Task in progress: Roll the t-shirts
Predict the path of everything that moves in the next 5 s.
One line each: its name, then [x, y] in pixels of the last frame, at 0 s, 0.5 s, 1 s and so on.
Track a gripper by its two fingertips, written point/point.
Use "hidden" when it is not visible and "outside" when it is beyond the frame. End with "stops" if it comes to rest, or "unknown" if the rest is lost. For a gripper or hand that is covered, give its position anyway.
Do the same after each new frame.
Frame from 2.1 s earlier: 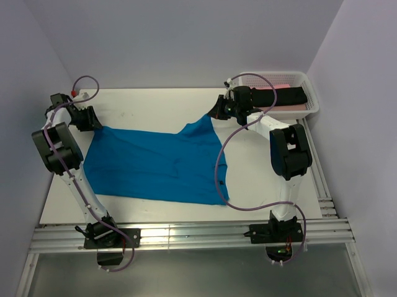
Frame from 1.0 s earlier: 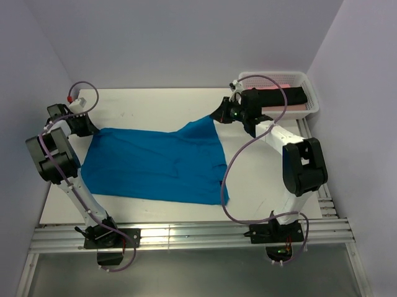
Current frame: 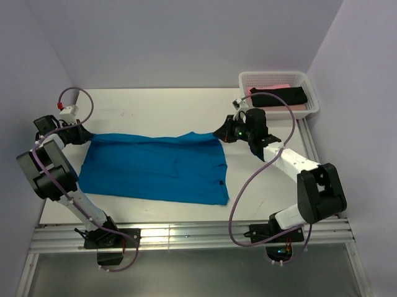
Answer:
blue t-shirt: [154, 168] [154, 171] [153, 174] [153, 175] [152, 175] [152, 176] [152, 176] [153, 176] [154, 176] [155, 176] [156, 179]
robot's left gripper: [93, 135]/[93, 135] [90, 138]/[90, 138] [86, 145]/[86, 145] [87, 150]/[87, 150] [88, 152]/[88, 152] [85, 161]/[89, 161] [82, 161]/[91, 162] [85, 152]/[95, 153] [106, 139]/[116, 142] [129, 133]/[138, 137] [133, 135]/[142, 139]
robot's right gripper: [213, 133]/[213, 133] [216, 143]/[216, 143] [216, 155]/[216, 155] [216, 161]/[216, 161] [217, 169]/[217, 169] [215, 187]/[217, 187] [201, 174]/[210, 172] [189, 168]/[197, 165] [187, 166]/[190, 165] [184, 171]/[184, 171] [170, 197]/[176, 194]

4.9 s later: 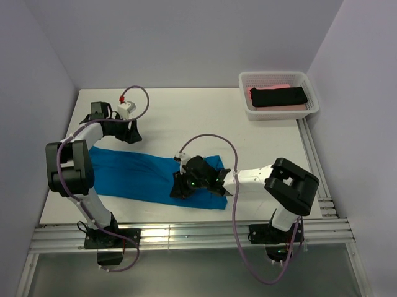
blue t-shirt: [156, 179] [153, 178] [152, 175] [150, 157] [149, 146] [150, 146] [147, 147] [144, 146] [143, 142] [151, 137] [167, 142]
robot's left gripper: [133, 135]/[142, 139] [116, 140]/[125, 143] [102, 150]/[112, 151] [100, 152]/[110, 153] [106, 152]/[116, 153] [101, 156]/[113, 157] [95, 159]/[108, 159] [92, 161]/[104, 162] [94, 161]/[106, 165] [113, 156]/[124, 161] [139, 173]/[149, 180]
robot's right gripper: [170, 195]/[173, 193] [183, 190]/[186, 189] [191, 193]/[191, 193] [194, 153]/[194, 153] [192, 121]/[192, 121] [203, 118]/[205, 119] [206, 134]/[214, 138] [200, 121]/[206, 126] [195, 112]/[195, 112] [205, 99]/[205, 99] [205, 99]/[205, 99]

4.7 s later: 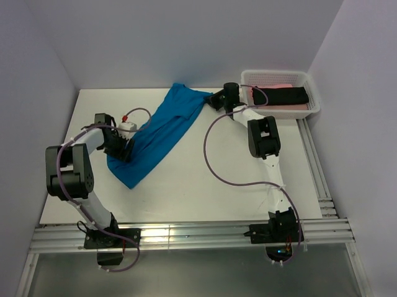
blue t-shirt: [157, 135] [175, 148] [183, 152] [185, 157] [185, 157] [185, 157] [185, 157] [185, 157] [183, 156] [182, 155] [179, 153]
robot's left gripper: [120, 157]/[131, 162] [148, 180]/[156, 190] [168, 184]/[174, 199] [169, 183]/[176, 201] [147, 146]/[160, 159] [146, 121]/[160, 127] [148, 110]/[162, 110] [157, 112]/[169, 108] [164, 109]/[170, 105] [170, 104]/[171, 103] [164, 98]/[164, 98]
robot's right gripper: [205, 99]/[205, 99] [205, 100]/[205, 100] [205, 100]/[205, 101] [206, 94]/[209, 101] [208, 103]/[213, 110] [206, 113]/[213, 120] [200, 115]/[208, 120] [194, 127]/[203, 130] [192, 148]/[201, 150] [190, 160]/[199, 161] [180, 184]/[189, 183]

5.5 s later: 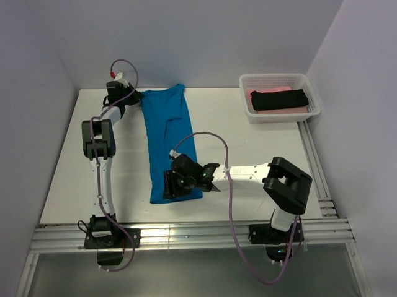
robot's left gripper: [144, 96]/[144, 96] [146, 93]/[146, 93] [148, 93]/[148, 93] [150, 94]/[150, 94] [142, 95]/[155, 92] [127, 105]/[142, 102] [130, 153]/[144, 159] [134, 164]/[145, 179] [139, 170]/[147, 184] [135, 166]/[146, 181] [132, 158]/[142, 174]
robot's right gripper: [163, 198]/[172, 196] [166, 196]/[174, 194] [176, 197]/[176, 197] [172, 208]/[175, 207] [168, 206]/[180, 201] [192, 192]/[203, 190] [202, 195]/[212, 194] [198, 195]/[205, 194] stops

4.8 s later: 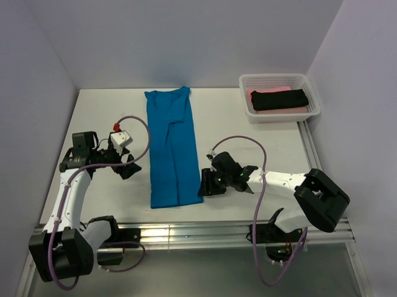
robot's left gripper: [130, 152]/[141, 168] [139, 167]/[145, 185] [151, 177]/[152, 199] [156, 165]/[161, 186] [156, 162]/[165, 181] [129, 110]/[145, 114] [131, 102]/[145, 99] [133, 101]/[146, 96] [139, 101]/[149, 96] [152, 98]/[152, 98] [163, 98]/[163, 98]
robot's right gripper: [198, 195]/[205, 194] [198, 194]/[206, 193] [197, 193]/[204, 192] [196, 190]/[204, 189] [194, 182]/[202, 181] [188, 117]/[197, 119] [187, 94]/[196, 99] [186, 83]/[197, 93] [189, 98]/[197, 107] [197, 88]/[203, 94] [201, 102]/[207, 108]

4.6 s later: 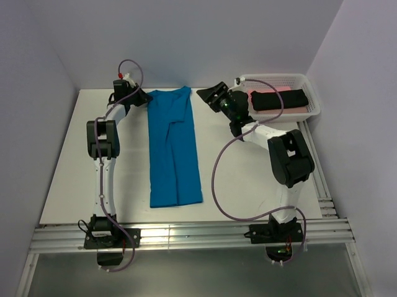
blue t-shirt: [173, 149] [177, 150] [180, 152] stops
robot's left gripper: [153, 98]/[153, 98] [167, 99]/[167, 99] [176, 98]/[176, 98] [176, 98]/[188, 94] [131, 95]/[146, 94] [135, 135]/[151, 145] [142, 161]/[150, 182] [145, 185]/[143, 202] [146, 194]/[143, 204] [148, 197]/[144, 207] [149, 200]/[146, 206]
robot's right gripper: [198, 91]/[204, 97] [203, 102]/[209, 108] [207, 105]/[215, 110] [214, 131]/[226, 136] [208, 152]/[224, 156] [195, 178]/[212, 180] [189, 190]/[206, 190] [187, 195]/[203, 195] [186, 206]/[199, 208] [186, 209]/[196, 210] [186, 210]/[195, 211]

